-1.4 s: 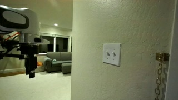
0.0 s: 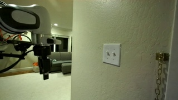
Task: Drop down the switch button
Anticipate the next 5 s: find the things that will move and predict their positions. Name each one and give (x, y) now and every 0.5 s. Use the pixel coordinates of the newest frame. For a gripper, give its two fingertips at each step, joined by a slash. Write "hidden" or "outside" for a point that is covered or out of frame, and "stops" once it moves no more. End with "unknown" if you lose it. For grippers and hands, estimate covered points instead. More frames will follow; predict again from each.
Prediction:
gripper: (46, 79)/(42, 74) (63, 76)/(57, 72) (64, 77)/(57, 72) (68, 76)/(61, 72) (85, 71)/(77, 68) (96, 64)/(88, 62) (101, 55)/(97, 55) (104, 51)/(102, 51) (106, 52)/(105, 52) (106, 57)/(105, 57) (102, 60)/(101, 60)

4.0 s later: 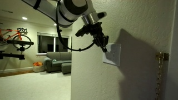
gripper: (106, 52)/(105, 52) (106, 57)/(105, 57) (102, 60)/(101, 60) (101, 52)/(100, 52) (103, 51)/(102, 51) (107, 51)/(106, 51) (107, 53)/(107, 53) (107, 56)/(106, 56) (100, 58)/(100, 58) (82, 74)/(81, 73) (66, 83)/(62, 80)

